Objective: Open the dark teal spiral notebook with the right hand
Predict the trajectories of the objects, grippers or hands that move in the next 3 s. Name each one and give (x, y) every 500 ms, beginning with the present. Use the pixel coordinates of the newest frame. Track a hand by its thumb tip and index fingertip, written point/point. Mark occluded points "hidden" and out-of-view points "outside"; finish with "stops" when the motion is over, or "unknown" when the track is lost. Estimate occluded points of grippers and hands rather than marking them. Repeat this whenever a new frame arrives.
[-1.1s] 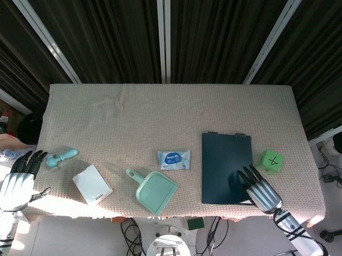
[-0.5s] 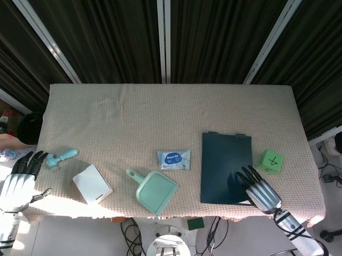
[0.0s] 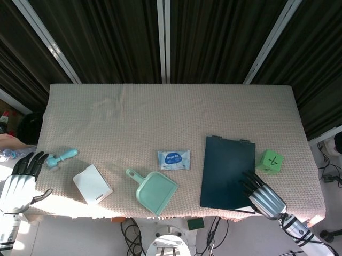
dark teal spiral notebook: (229, 174) (232, 180) (225, 167) (226, 146) (230, 135) (232, 130) (227, 137)
left robot hand: (52, 190)/(49, 154) (53, 191)/(50, 156) (48, 190)/(44, 154) (46, 186)/(42, 150) (48, 182)/(44, 147) stops
right robot hand: (247, 198)/(240, 181) (250, 194)/(246, 178) (233, 153)/(233, 137) (242, 104)/(244, 94) (252, 88)/(258, 82) (259, 83)/(266, 78) (249, 89)/(268, 70)

